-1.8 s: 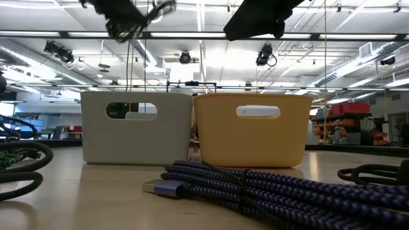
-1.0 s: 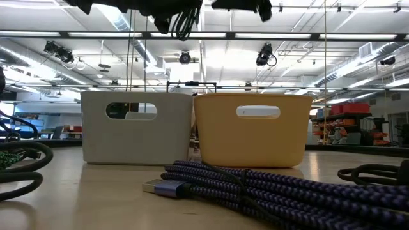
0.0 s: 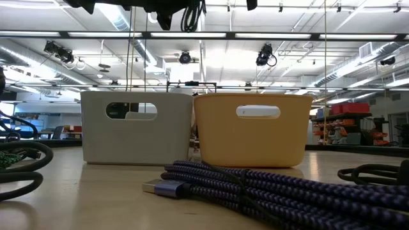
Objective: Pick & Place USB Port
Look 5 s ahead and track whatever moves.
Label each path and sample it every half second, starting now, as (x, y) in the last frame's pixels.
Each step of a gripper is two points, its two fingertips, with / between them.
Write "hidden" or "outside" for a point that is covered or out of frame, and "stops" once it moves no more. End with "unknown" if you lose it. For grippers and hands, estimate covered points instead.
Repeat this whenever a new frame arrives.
green braided cable bundle: (194, 6) (228, 38) (246, 70) (252, 102) hidden hidden hidden hidden hidden hidden hidden
robot's right gripper: outside (226, 30)/(226, 30) (239, 57)/(239, 58) (243, 95)/(247, 98) (234, 88)/(246, 94) (233, 93)/(242, 95) (224, 104)/(235, 108) (219, 126)/(234, 129) (215, 141)/(231, 145) (221, 149)/(230, 151) (214, 117)/(216, 118)

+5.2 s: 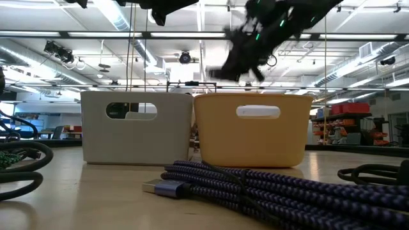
black cable with red strap: (223, 74) hidden hidden hidden hidden hidden (200, 26) (160, 64) (135, 87) hidden hidden
robot's left gripper: outside outside outside outside outside outside (193, 20)/(193, 17) (156, 56)/(156, 51) (135, 79)/(135, 74) (136, 83)/(136, 72) (75, 97)/(62, 89)
robot's right gripper: (217, 74)/(218, 75) outside outside outside outside outside outside outside stops

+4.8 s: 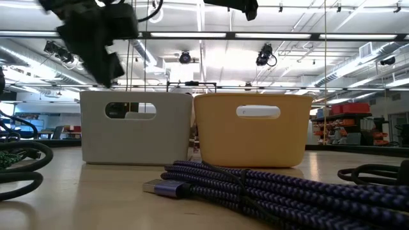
thin black cable bundle: (16, 153) (16, 153) (16, 153) (16, 153) (17, 153) (20, 146) (68, 79) (122, 11) (153, 19) (158, 56) hidden
robot's left gripper: (108, 87)/(100, 76) (62, 99)/(44, 92) (55, 99)/(35, 93) (45, 118)/(23, 115) (26, 152)/(1, 153) (16, 157)/(10, 157) (55, 93)/(51, 92) outside (164, 22)/(164, 20) (168, 59)/(168, 57) (164, 76)/(164, 73)

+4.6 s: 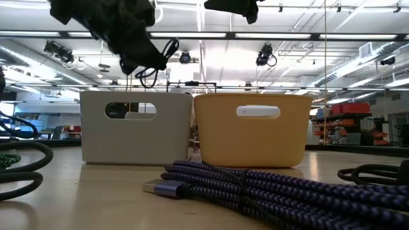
robot's left gripper: (166, 67)/(166, 64) (163, 80)/(164, 75) (164, 81)/(165, 74) (163, 89)/(167, 87) (153, 97)/(158, 96) (149, 100)/(154, 100) (172, 111)/(173, 112) (177, 130)/(174, 133) (174, 142)/(170, 145) (173, 147)/(169, 149) (173, 146)/(173, 146)

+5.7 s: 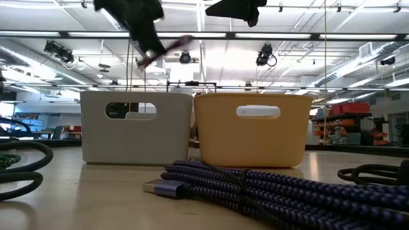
red cable bundle: (164, 52) (127, 2) (137, 2) (164, 9) (191, 16) (195, 18) (212, 36) (231, 59) (250, 82) hidden hidden
robot's left gripper: (165, 52)/(165, 52) outside outside outside (201, 4)/(201, 2) (205, 10)/(204, 5) (202, 6)/(201, 2) (195, 11)/(194, 7) (194, 16)/(193, 12) stops
robot's right gripper: outside/(206, 13) outside/(206, 13) outside/(205, 11) outside/(203, 3) outside/(202, 1) outside (213, 10)/(213, 10) (242, 41)/(242, 42) (247, 73)/(247, 74) (239, 84)/(248, 92) (239, 33)/(242, 59)

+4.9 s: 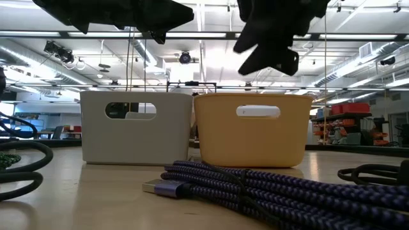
thick black coiled cable: (387, 176) (387, 176) (387, 176) (387, 176) (387, 176) (384, 177) (378, 179) (374, 180) (373, 180) (373, 180) (371, 174)
robot's right gripper: (237, 54)/(242, 74) outside outside/(314, 34) (367, 97)/(355, 120) (393, 135)/(382, 150) outside (397, 176)/(383, 187) outside/(392, 178) outside/(408, 176) outside outside

